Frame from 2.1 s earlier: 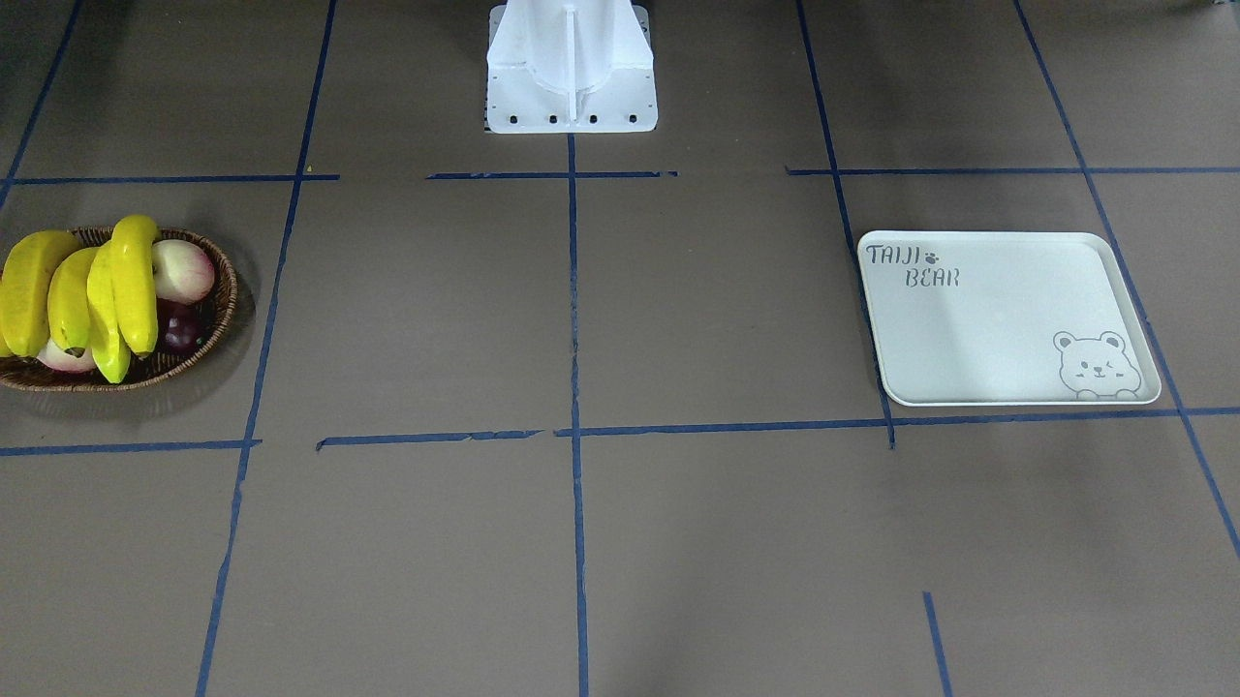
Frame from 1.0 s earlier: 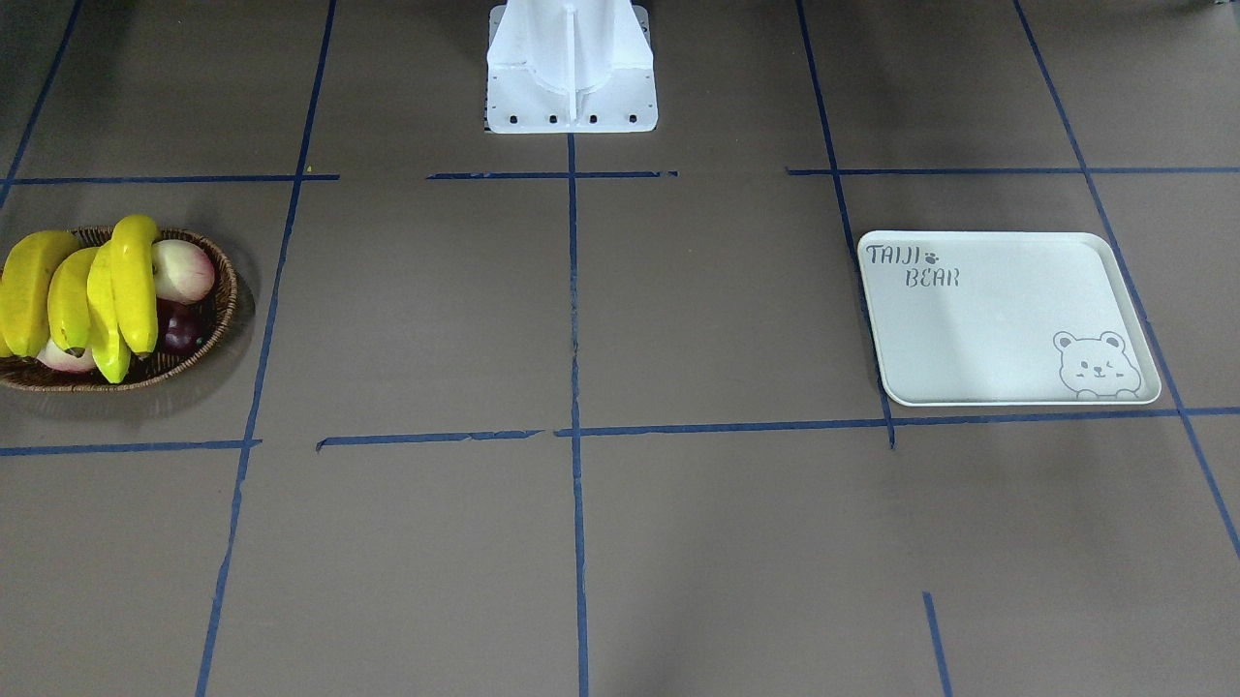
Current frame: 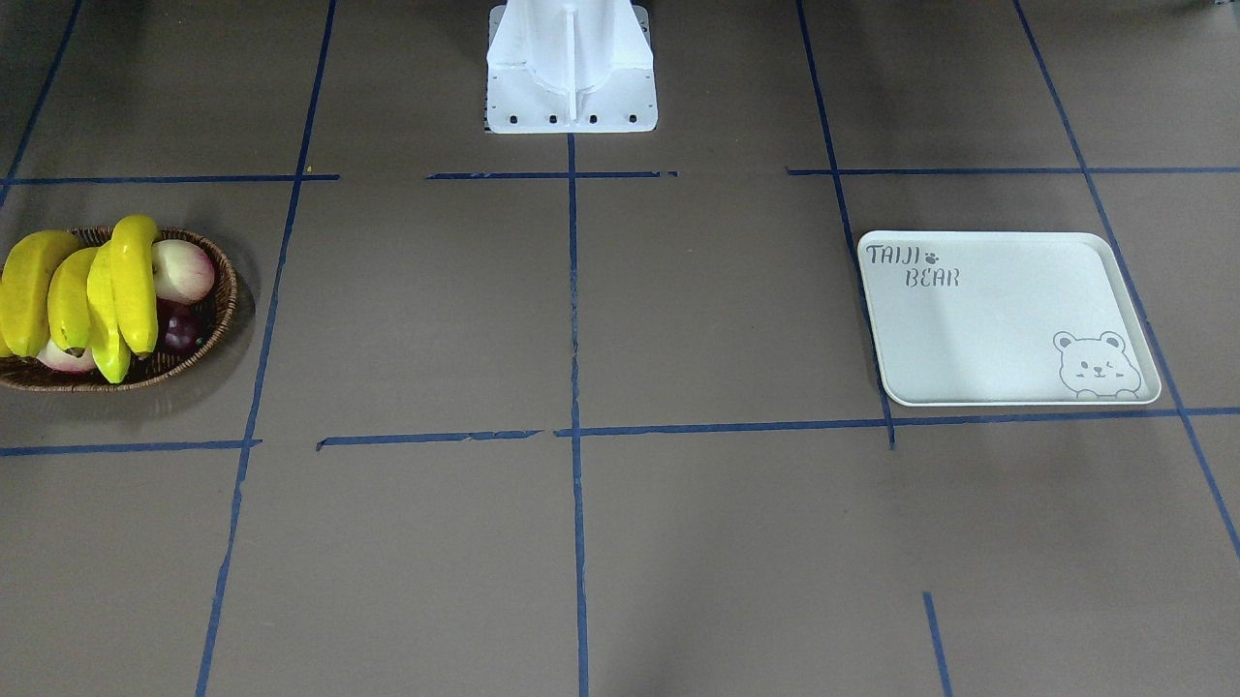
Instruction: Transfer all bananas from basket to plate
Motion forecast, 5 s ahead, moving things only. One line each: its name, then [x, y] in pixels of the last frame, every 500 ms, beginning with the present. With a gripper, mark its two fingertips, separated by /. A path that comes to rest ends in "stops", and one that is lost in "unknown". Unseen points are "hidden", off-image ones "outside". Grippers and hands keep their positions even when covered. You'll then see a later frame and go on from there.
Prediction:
long yellow banana: [134, 283] [134, 283] [134, 283] [134, 283] [134, 283] [134, 283] [134, 283] [133, 284] [157, 282] [229, 274] [300, 267]
robot's left gripper: outside outside outside outside outside outside outside outside outside outside outside/[1218, 274]
robot's right gripper: outside outside outside [74, 235]/outside [145, 229]/[64, 243] [170, 231]/[94, 243] [167, 238]/[94, 248] [164, 241]/[104, 250] [148, 237]/[116, 242] [127, 184]/[95, 191] [258, 199]/[228, 207]

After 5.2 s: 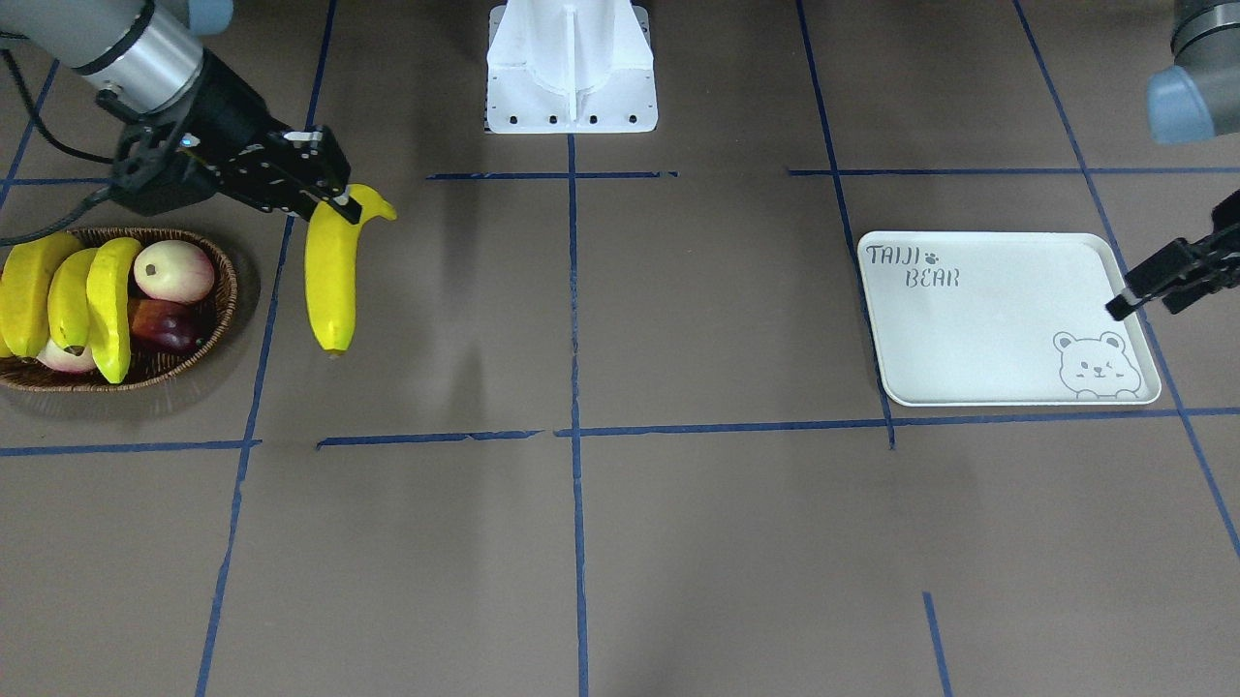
long yellow banana: [333, 263] [432, 239] [532, 214] [568, 203] [582, 198] [591, 197] [595, 200] [598, 203] [716, 246] [924, 285] [1026, 296]
robot's left gripper: [1171, 306]/[1118, 311] [950, 307]/[913, 311] [764, 265]/[738, 265] [653, 247]/[613, 237] [621, 240]/[574, 221] [596, 228]/[553, 207] [582, 225]/[563, 215] [590, 231]/[572, 221] [693, 293]/[675, 289] [924, 338]/[906, 339] [1057, 317]/[1037, 320]
robot's right gripper: [356, 215]/[329, 223] [512, 200]/[490, 213] [572, 165]/[551, 180] [584, 162]/[563, 177] [601, 149]/[580, 165] [602, 149]/[582, 165] [603, 149]/[582, 165] [608, 135]/[567, 167] [586, 131]/[535, 170] [492, 206]/[433, 231] [411, 235]/[338, 252]

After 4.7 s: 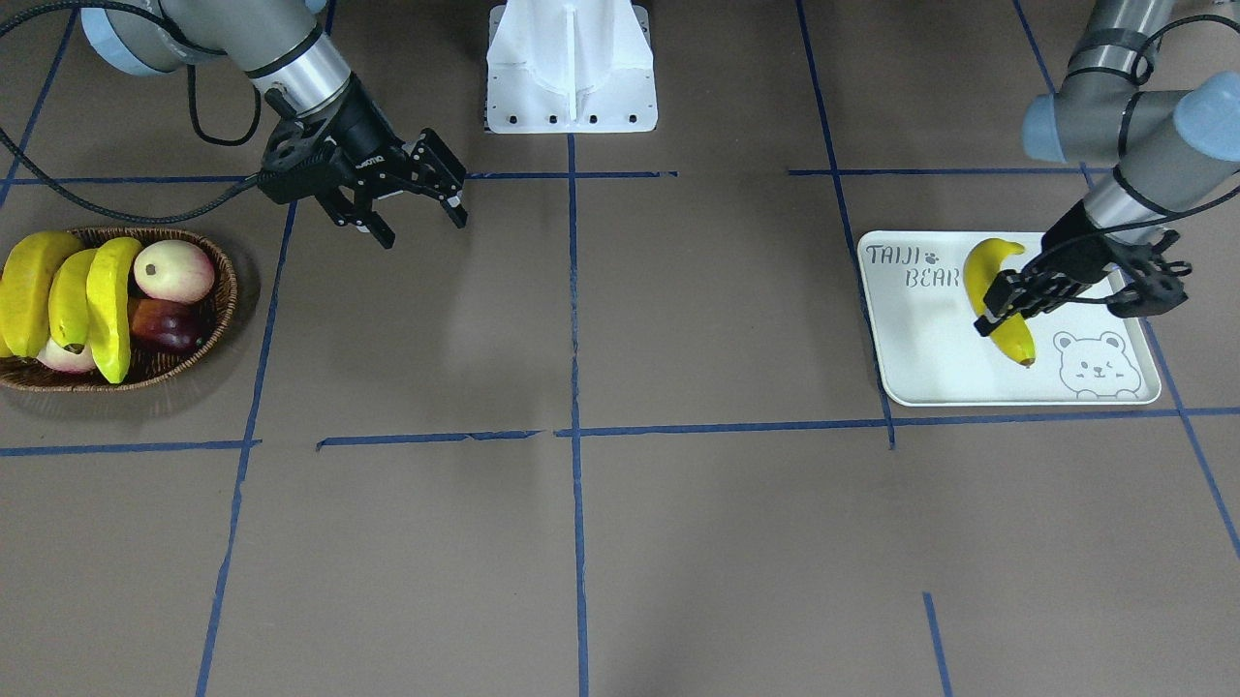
long yellow banana: [994, 298] [1042, 295] [1089, 293] [1086, 303] [1084, 313] stops
robot's left gripper: [991, 331]/[972, 332] [1070, 317]/[1051, 320] [1092, 323]/[1071, 326] [1109, 321]/[1062, 327] [1114, 313]/[1060, 320] stops
robot's right gripper: [462, 223]/[396, 243] [392, 231]/[318, 249] [339, 234]/[262, 251] [241, 254]/[158, 272] [109, 265]/[21, 287] [20, 259]/outside [37, 246]/outside [60, 244]/outside [66, 247]/outside [58, 254]/[27, 262] [15, 224]/outside

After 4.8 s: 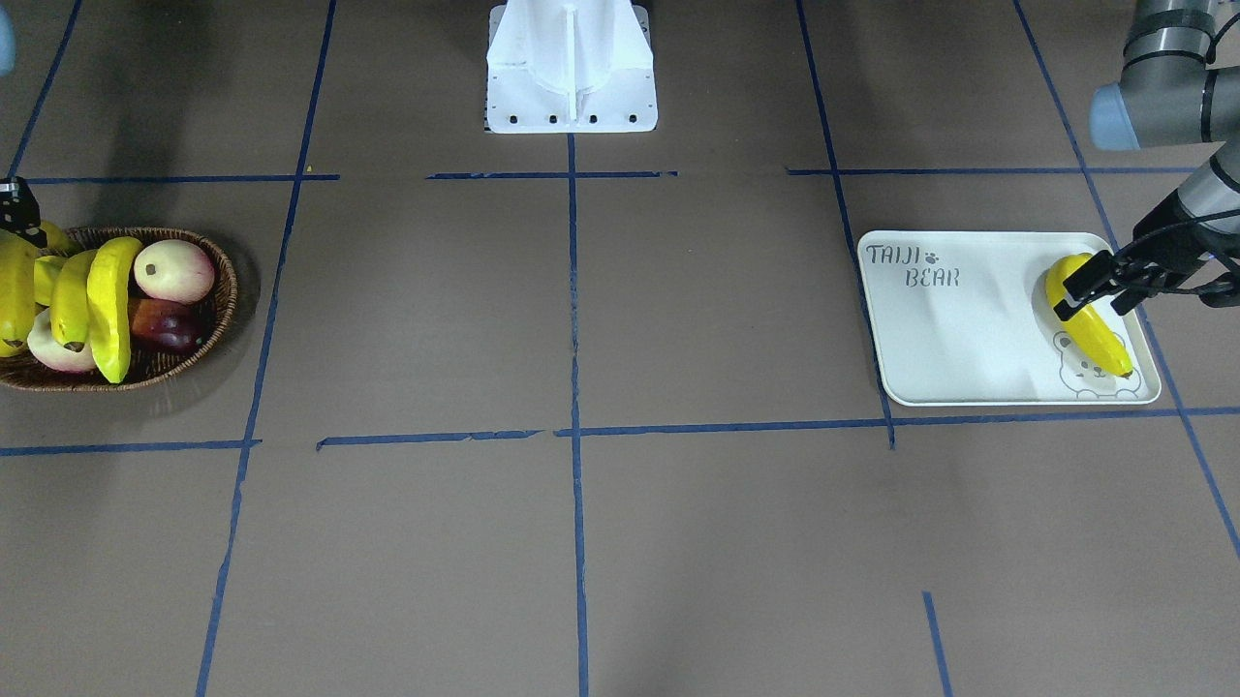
darker yellow banana: [14, 279] [57, 278] [101, 277] [276, 247] [492, 207] [531, 200] [540, 198] [546, 196] [555, 197] [603, 205] [782, 237]
robot's left gripper: [1112, 311]/[1059, 316] [1110, 312]/[1057, 316] [1072, 327]/[1025, 334] [927, 319]/[893, 324] [763, 272]/[722, 260] [634, 236]/[585, 214] [578, 220]/[526, 196] [561, 221]/[523, 203] [548, 209]/[528, 201] [586, 243]/[566, 238] [834, 322]/[817, 324]
robot's right gripper: [42, 242]/[10, 250] outside [94, 245]/[60, 255] [374, 208]/[345, 219] [522, 172]/[495, 187] [557, 163]/[532, 180] [566, 158]/[541, 174] [568, 154]/[543, 171] [576, 147]/[538, 173] [573, 120]/[512, 164] [482, 147]/[413, 179]

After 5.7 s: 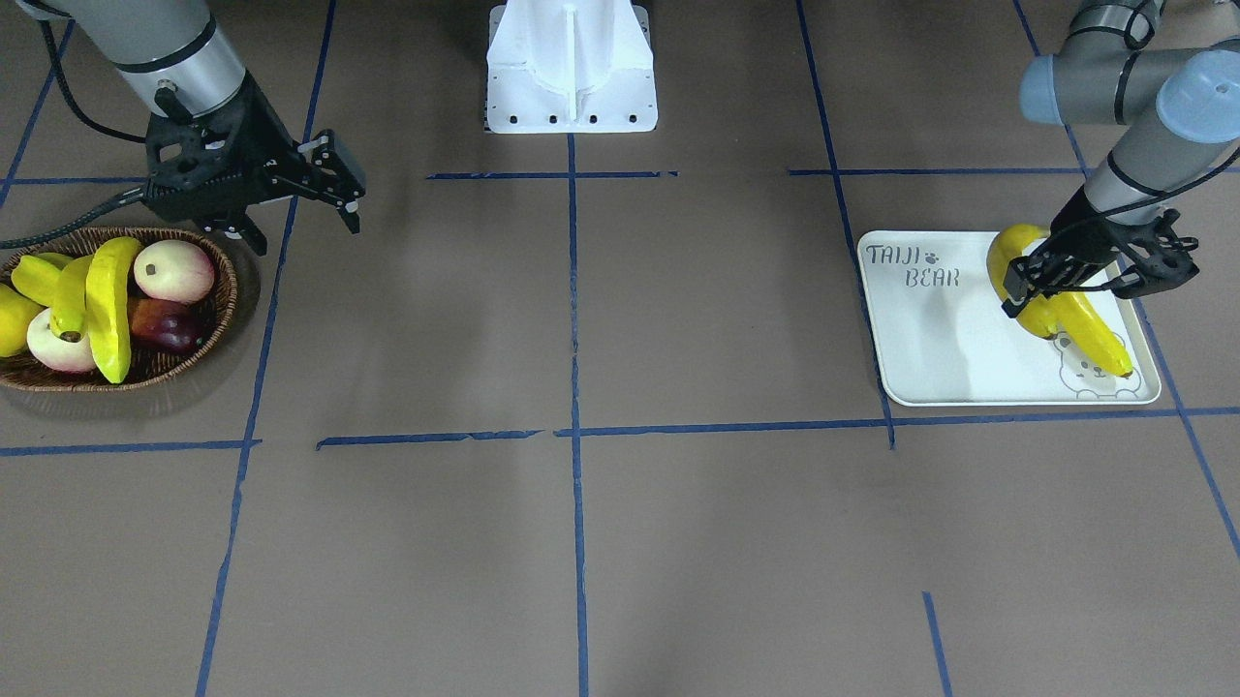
darker yellow banana: [1019, 279] [1024, 292] [1030, 305] stops
robot's left gripper: [1027, 308]/[1007, 312] [1044, 311]/[1023, 317] [1059, 304]/[1004, 318] [1022, 291]/[964, 303] [975, 289]/[917, 304] [940, 290]/[882, 304] [931, 290]/[872, 305] [926, 290]/[868, 304] [920, 291]/[862, 305] [912, 295]/[853, 309] [911, 296]/[852, 310]
robot's right gripper: [353, 229]/[269, 249] [325, 254]/[240, 273] [296, 259]/[209, 278] [209, 230]/[122, 248] [153, 217]/[66, 230] [136, 220]/[51, 223] [136, 255]/[60, 250] [127, 273]/[56, 267] [136, 272]/[65, 265] [138, 273]/[80, 268] [133, 275]/[90, 271]

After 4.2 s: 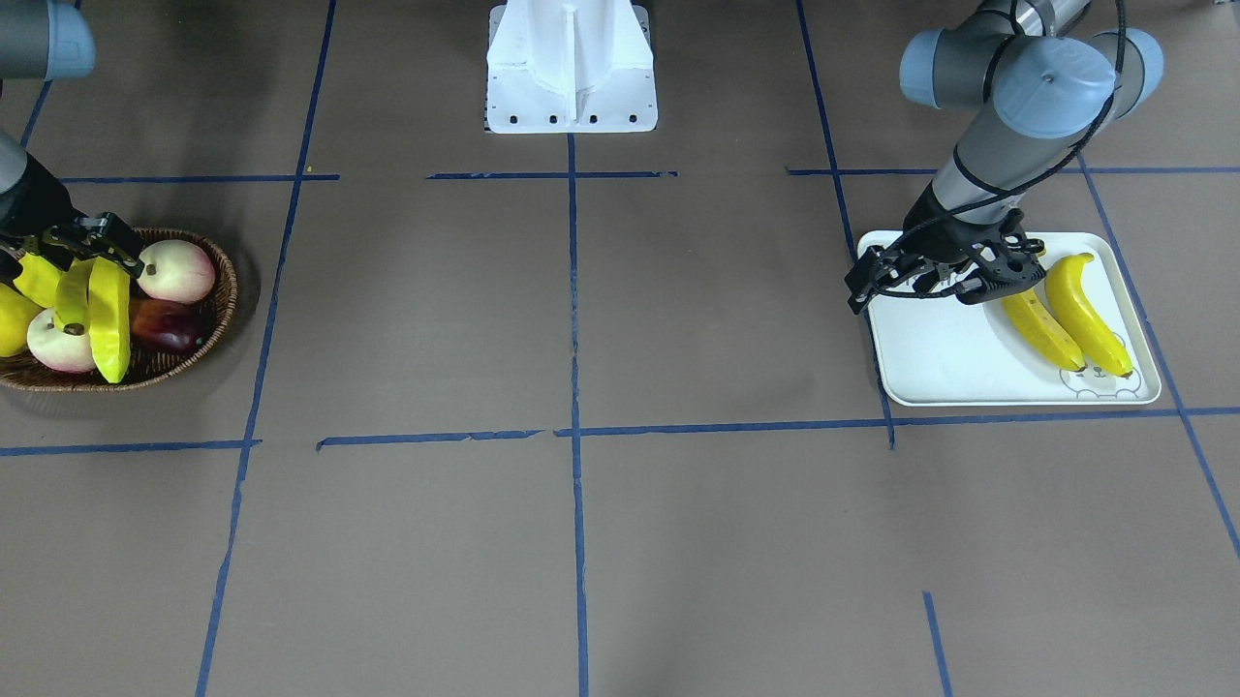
bright yellow banana: [108, 306] [108, 306] [107, 306] [102, 300] [78, 263] [144, 259] [303, 243] [460, 211] [556, 171] [577, 164] [579, 165]
robot's left gripper: [914, 294]/[856, 308] [911, 296]/[852, 310] [911, 296]/[852, 310] [911, 296]/[852, 310] [910, 295]/[851, 309] [901, 292]/[841, 305] [819, 283]/[766, 293] [733, 246]/[690, 245] [665, 230]/[618, 225] [625, 214]/[574, 207] [599, 193]/[550, 184]
robot's right gripper: [140, 272]/[72, 266] [134, 274]/[89, 271] [131, 275]/[93, 272] [127, 269]/[100, 267] [96, 225]/[68, 226] [123, 204]/[97, 210] [327, 203]/[302, 213] [505, 156]/[483, 171] [576, 120]/[555, 137] stops

